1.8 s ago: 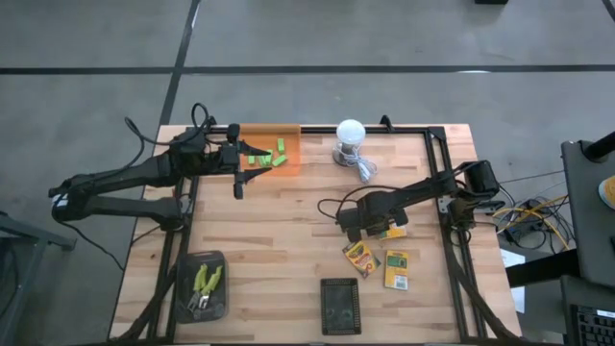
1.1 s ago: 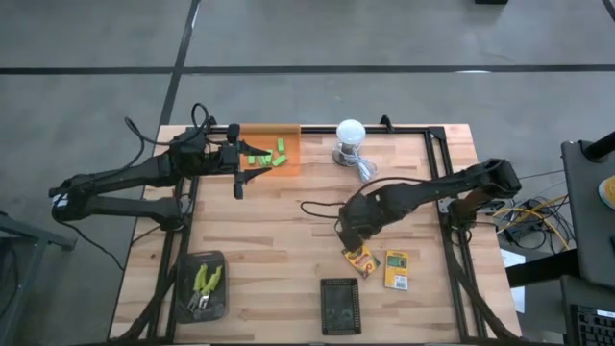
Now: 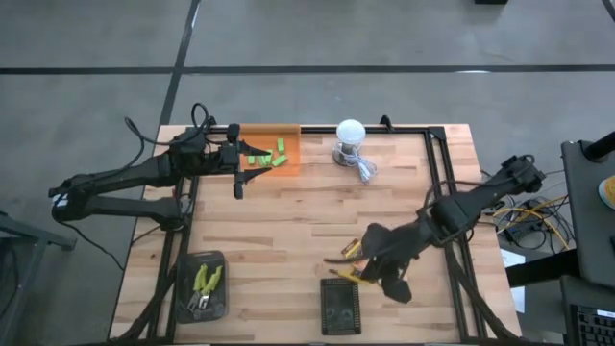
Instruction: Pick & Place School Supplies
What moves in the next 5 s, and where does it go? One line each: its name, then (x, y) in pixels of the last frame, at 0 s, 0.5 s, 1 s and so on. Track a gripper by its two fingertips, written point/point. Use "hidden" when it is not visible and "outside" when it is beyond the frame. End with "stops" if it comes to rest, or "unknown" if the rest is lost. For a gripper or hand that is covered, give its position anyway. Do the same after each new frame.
small yellow crayon box: (353, 275) (348, 305) (345, 305) (344, 298) (343, 288) (342, 286) (342, 285) stops
robot's right gripper: (363, 280)/(363, 280) (358, 308)/(358, 308) (354, 308)/(354, 308) (351, 299)/(351, 299) (353, 289)/(353, 289) (345, 276)/(345, 276) (344, 275)/(344, 274) (343, 275)/(343, 275) (340, 276)/(340, 276) (341, 278)/(340, 274) (341, 281)/(339, 271)

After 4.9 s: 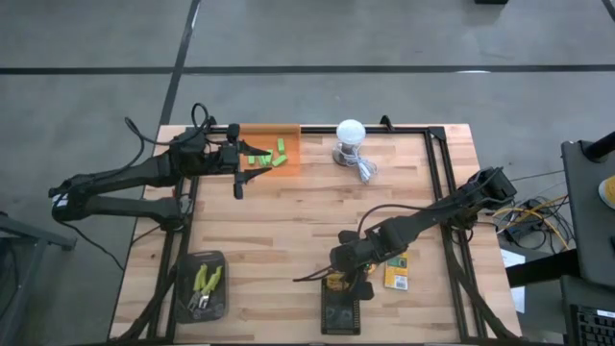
robot's right gripper: (341, 281)/(339, 271) (340, 280)/(338, 268) (340, 283)/(338, 267) (335, 283)/(333, 268) (350, 276)/(348, 262) (355, 272)/(353, 258) (357, 260)/(358, 245) (384, 257)/(385, 243) (401, 258)/(400, 246) (405, 257)/(407, 246) (404, 266)/(405, 256)

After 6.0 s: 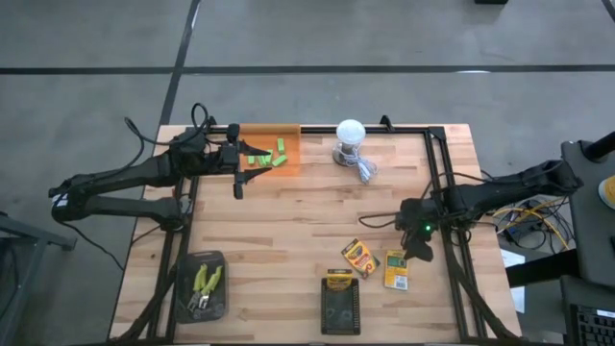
yellow crayon box with barcode: (396, 270) (396, 270) (396, 270) (396, 270) (396, 270) (395, 271) (394, 271) (389, 271) (388, 262) (377, 258) (367, 269)
robot's right gripper: (405, 260)/(404, 251) (404, 260)/(404, 252) (403, 261)/(403, 253) (399, 262)/(399, 254) (398, 262)/(398, 257) (398, 260)/(398, 259) (397, 259)/(397, 259) (392, 259)/(392, 259) (398, 254)/(398, 254) (388, 240)/(388, 240) (382, 264)/(382, 264)

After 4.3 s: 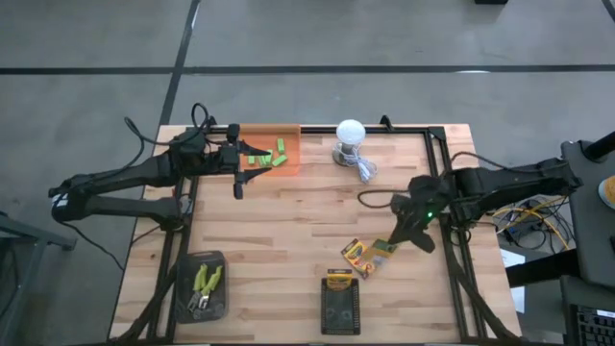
yellow crayon box with barcode: (378, 255) (375, 263) (355, 278) (358, 284) (357, 285) (343, 278) (342, 285) (343, 293) stops
robot's right gripper: (389, 245)/(389, 245) (388, 252)/(388, 252) (372, 269)/(372, 269) (365, 280)/(365, 280) (363, 281)/(363, 281) (351, 271)/(351, 271) (346, 283)/(346, 283) (347, 287)/(347, 287) (347, 286)/(347, 285) (345, 288)/(345, 287) (343, 290)/(343, 281)

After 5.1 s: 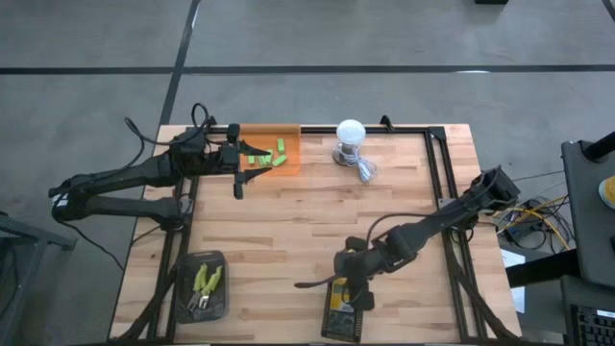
robot's right gripper: (342, 288)/(342, 279) (349, 265)/(349, 257) (366, 246)/(370, 239) (375, 234)/(378, 225) (370, 237)/(368, 229) (359, 236)/(356, 228) (353, 237)/(350, 230) (354, 242)/(350, 236) (356, 243)/(353, 237) (350, 242)/(346, 236) (351, 243)/(346, 235)

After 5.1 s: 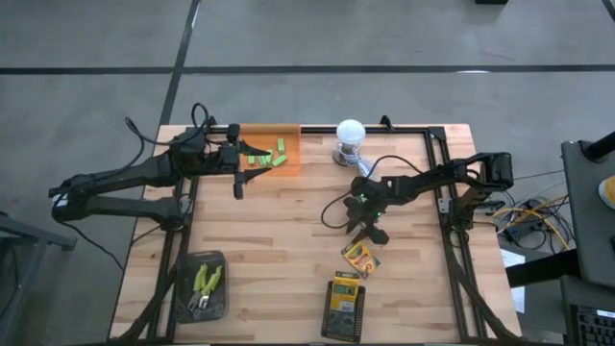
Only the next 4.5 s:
colorful yellow crayon box: (360, 259) (360, 259) (360, 259) (360, 259) (360, 260) (360, 260) (360, 260) (358, 259) (353, 255) (346, 250)

